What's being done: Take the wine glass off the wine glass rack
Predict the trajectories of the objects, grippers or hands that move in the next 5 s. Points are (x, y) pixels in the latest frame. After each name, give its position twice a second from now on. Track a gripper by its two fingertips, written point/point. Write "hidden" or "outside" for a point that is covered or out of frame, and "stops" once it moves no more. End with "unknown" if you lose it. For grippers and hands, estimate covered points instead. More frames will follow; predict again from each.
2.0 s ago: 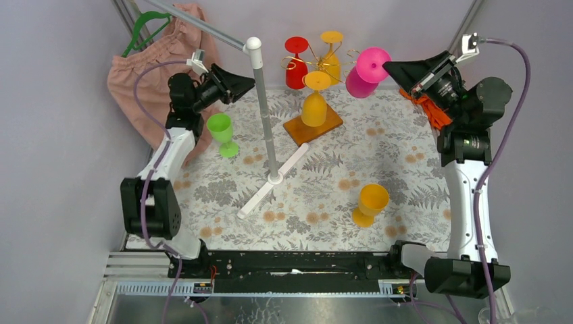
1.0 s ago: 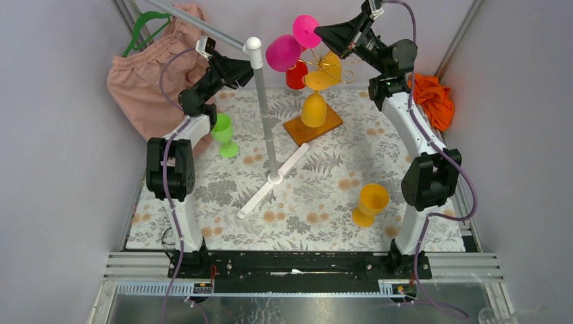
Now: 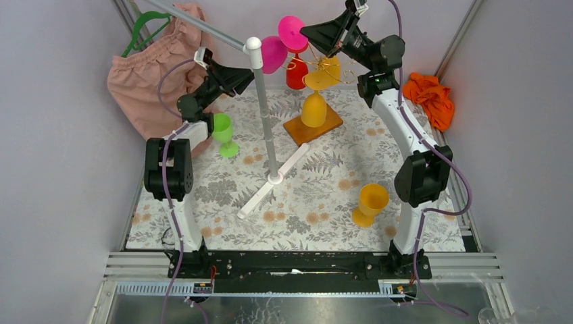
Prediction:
pink plastic wine glass: (281, 47) (281, 47) (279, 50) (275, 52) (267, 59) (254, 63) (236, 68) (222, 84) (212, 120) (203, 157) (202, 178)
robot's left gripper: (253, 71)/(249, 68) (250, 69)/(245, 66) (259, 64)/(254, 61) (253, 60)/(250, 59) (251, 63)/(248, 62) (246, 69)/(246, 69) (223, 71)/(223, 71) (205, 62)/(205, 62) (173, 83)/(173, 83) (176, 139)/(176, 139) (216, 170)/(216, 170)
robot's right gripper: (301, 29)/(301, 29) (300, 29)/(300, 29) (298, 32)/(298, 32) (304, 33)/(304, 33) (300, 40)/(300, 40) (295, 44)/(290, 53) (298, 44)/(287, 59) (334, 39)/(321, 55) (353, 49)/(340, 65) (363, 54)/(370, 64) (364, 70)/(381, 80)

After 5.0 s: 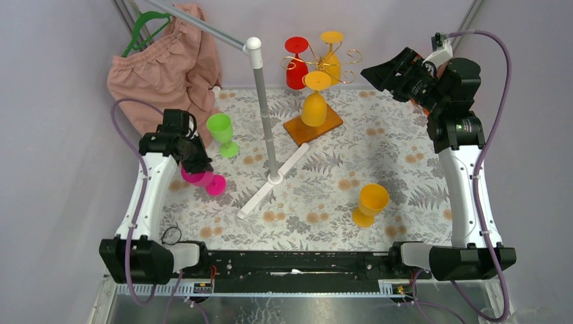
robot's left gripper: (215, 170)/(215, 170) (222, 168)/(222, 168) (220, 168)/(221, 167) (217, 164)/(223, 162) (206, 121)/(213, 118) (248, 78)/(251, 73) (254, 69)/(255, 65) (249, 70)/(251, 66) (244, 75)/(245, 71) stops
robot's right gripper: (364, 70)/(380, 80) (368, 73)/(386, 84) (367, 78)/(384, 89) (366, 79)/(383, 90) (367, 78)/(382, 90) (358, 71)/(361, 78) (333, 77)/(336, 83) (328, 82)/(332, 89) (322, 81)/(324, 85) (325, 79)/(325, 79) (325, 77)/(325, 77)

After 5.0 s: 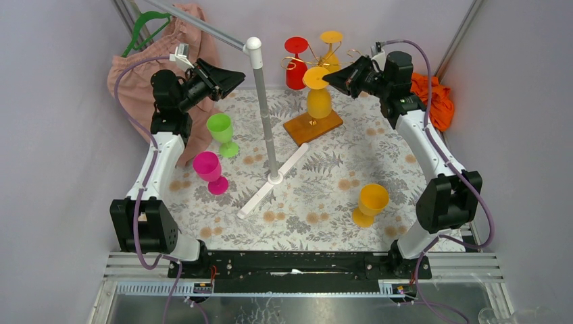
yellow plastic wine glass: (318, 93) (311, 90) (308, 88) (313, 84) (326, 89) (327, 100) (319, 94) (307, 79) (295, 66) (284, 71) (272, 76)
robot's left gripper: (244, 78)/(245, 74) (244, 78)/(245, 74) (244, 79)/(245, 74) (244, 79)/(245, 75) (244, 79)/(245, 75) (245, 80)/(246, 76) (251, 86)/(252, 81) (265, 85)/(260, 81) (266, 86)/(260, 81) (265, 85)/(259, 81) (258, 82)/(254, 81)
robot's right gripper: (324, 77)/(324, 77) (316, 76)/(316, 76) (311, 76)/(311, 76) (315, 68)/(315, 68) (329, 71)/(329, 71) (333, 87)/(333, 87) (341, 77)/(341, 77) (332, 56)/(332, 56) (324, 55)/(324, 55) (308, 63)/(308, 63) (304, 64)/(304, 64)

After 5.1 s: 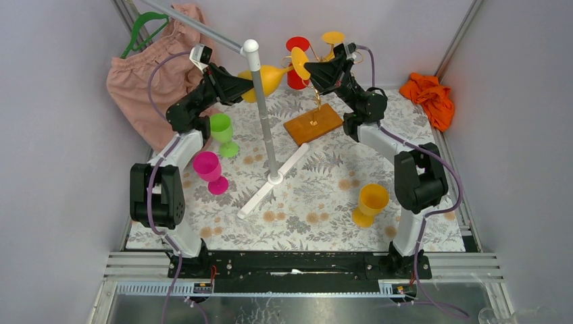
yellow plastic wine glass: (271, 77) (269, 78) (262, 83) (247, 75) (229, 80) (207, 92) (186, 101) (176, 122) (178, 133) (182, 141) (189, 146)
robot's left gripper: (258, 82)/(254, 81) (255, 80)/(253, 80) (252, 82)/(252, 82) (238, 73)/(238, 73) (228, 73)/(228, 73) (212, 86)/(212, 86) (194, 92)/(194, 92) (182, 124)/(182, 124) (194, 142)/(194, 142) (189, 125)/(189, 125) (202, 139)/(202, 139)
robot's right gripper: (304, 64)/(304, 64) (303, 63)/(301, 65) (304, 61)/(288, 74) (310, 71)/(292, 85) (321, 75)/(302, 89) (329, 80)/(312, 93) (352, 77)/(338, 90) (356, 80)/(347, 94) (364, 82)/(355, 95) (368, 83)/(360, 96) (369, 83)/(360, 96)

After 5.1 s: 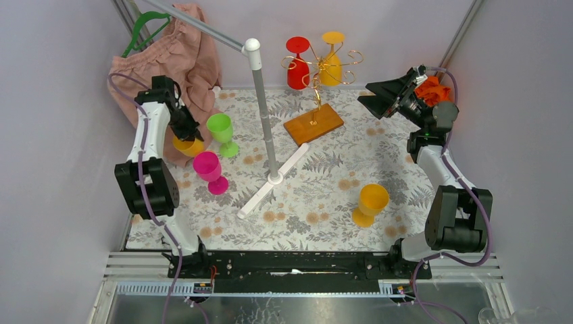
robot's left gripper: (204, 140)/(204, 140) (208, 142)/(208, 142) (208, 142)/(209, 141) (203, 139)/(209, 136) (194, 122)/(200, 118) (209, 77)/(215, 71) (233, 60)/(238, 55) (236, 64)/(240, 59) (237, 67)/(241, 63) stops
robot's right gripper: (369, 84)/(360, 96) (369, 83)/(361, 96) (369, 84)/(360, 98) (369, 84)/(360, 98) (369, 84)/(360, 98) (371, 66)/(364, 80) (372, 29)/(371, 38) (364, 51)/(363, 63) (366, 46)/(364, 57) (359, 47)/(357, 56) (349, 53)/(349, 55)

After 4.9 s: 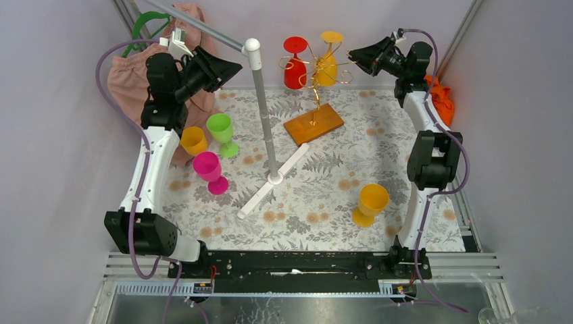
gold wire rack with wooden base: (315, 101) (316, 101) (318, 103) (323, 107) (325, 109) stops
red plastic wine glass: (295, 64) (298, 64) (303, 65) (314, 68) (320, 71) (324, 71) stops
yellow plastic wine glass: (328, 60) (332, 61) (339, 65) (349, 73) (355, 79) (358, 82) (361, 84) stops
robot's left gripper: (238, 70)/(242, 66) (238, 70)/(242, 66) (239, 71)/(243, 67) (240, 72)/(244, 68) (241, 72)/(245, 68) (242, 67)/(246, 63) (244, 69)/(247, 65) (245, 71)/(248, 67) (247, 74)/(250, 70) (247, 78)/(250, 74) (248, 80)/(251, 76)
robot's right gripper: (350, 51)/(349, 55) (352, 55)/(351, 56) (357, 63)/(357, 64) (362, 76)/(362, 77) (364, 81)/(364, 82) (361, 85)/(361, 86) (362, 89)/(362, 95) (362, 92)/(363, 103) (380, 68)/(384, 79) (384, 57)/(390, 67) (378, 55)/(383, 65)

